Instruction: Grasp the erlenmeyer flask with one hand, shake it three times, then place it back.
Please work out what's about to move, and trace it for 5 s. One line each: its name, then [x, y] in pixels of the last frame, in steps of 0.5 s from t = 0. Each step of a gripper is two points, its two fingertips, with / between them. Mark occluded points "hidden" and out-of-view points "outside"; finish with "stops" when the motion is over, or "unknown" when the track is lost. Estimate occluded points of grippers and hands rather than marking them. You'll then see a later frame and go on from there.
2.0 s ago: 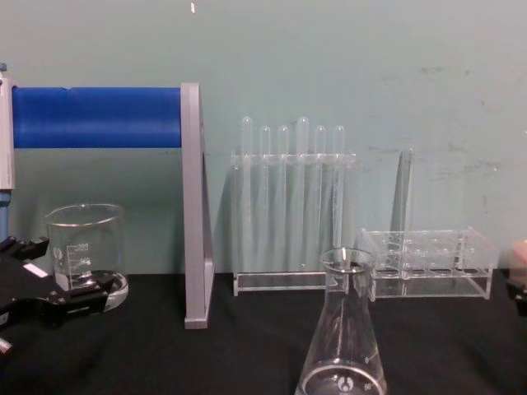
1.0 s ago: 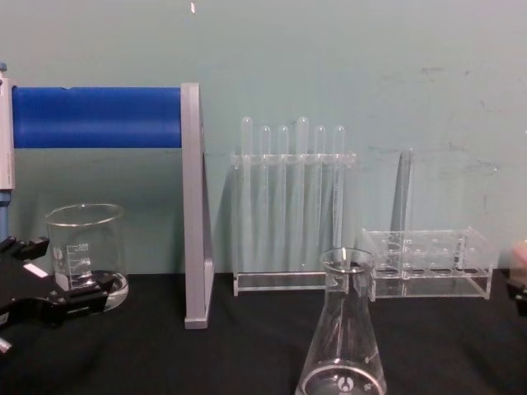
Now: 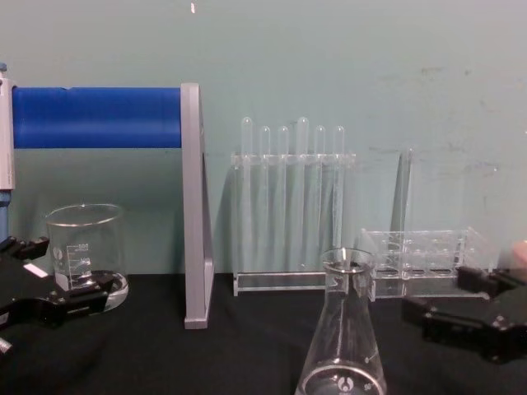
glass erlenmeyer flask: [343, 355] [343, 355] [343, 355] [343, 355] [343, 355] [343, 355] [346, 311] [349, 268] [353, 249] [355, 247] [348, 256]
robot's right gripper: [413, 300]/[466, 271] [358, 319]/[407, 280] [322, 305]/[370, 267] [304, 298]/[353, 262] [306, 297]/[352, 263] [316, 288]/[342, 269] [319, 285]/[342, 269] [332, 204]/[356, 192] [339, 168]/[363, 159] [341, 170]/[366, 161] [335, 177]/[360, 168]

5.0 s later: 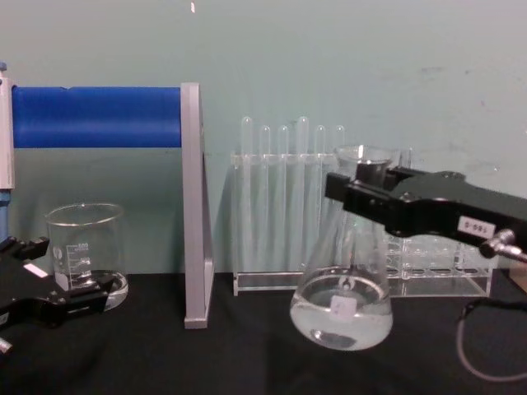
glass erlenmeyer flask: [348, 256] [256, 287] [205, 306] [269, 274] [382, 234] [436, 224] [346, 242] [249, 280] [262, 279] [379, 235] [454, 216]
robot's right gripper: [335, 177]/[360, 168] [241, 199]/[269, 187] [162, 218]/[194, 201] [232, 192]/[261, 179] [365, 164]/[391, 155] [433, 158]/[460, 150] [331, 163]/[357, 155] [216, 195]/[245, 183] [228, 198]/[256, 185] [363, 165]/[389, 157] [449, 149]/[476, 142]

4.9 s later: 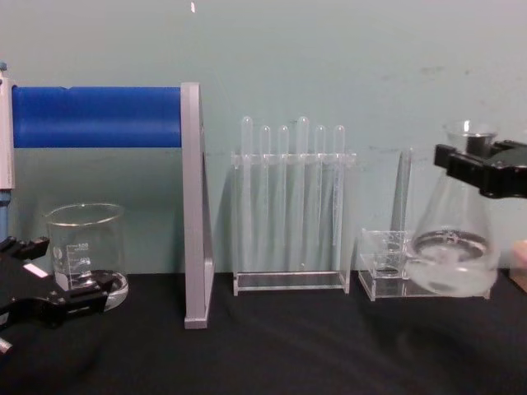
glass erlenmeyer flask: [457, 216] [440, 217] [345, 249] [314, 259] [339, 249] [364, 240] [445, 219] [429, 225] [384, 242] [358, 274] [350, 309]
robot's right gripper: [442, 150]/[469, 143] [437, 147]/[465, 141] [332, 163]/[359, 155] [235, 198]/[263, 185] [242, 197]/[270, 185] [345, 168]/[371, 159] [440, 151]/[467, 143] [429, 155]/[456, 147] [359, 168]/[385, 160] [339, 200]/[365, 191] [328, 237]/[353, 227]

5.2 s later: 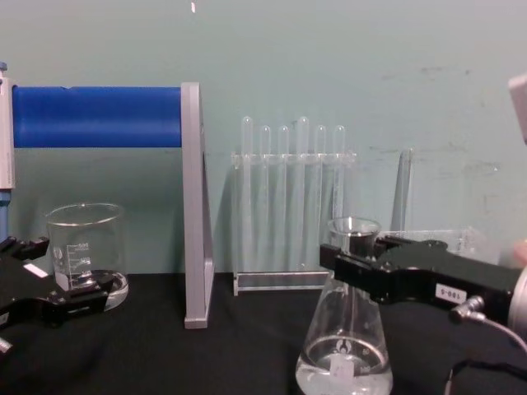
glass erlenmeyer flask: [347, 322] [344, 335] [341, 347] [339, 350] stops
robot's right gripper: [326, 249]/[351, 239] [324, 260]/[349, 250] [319, 276]/[344, 265] [316, 281]/[341, 270] [312, 288]/[343, 273] [301, 292]/[356, 267] [307, 297]/[360, 270] [355, 327]/[404, 293] [438, 278]/[493, 255] [472, 249]/outside [449, 276]/[515, 256]

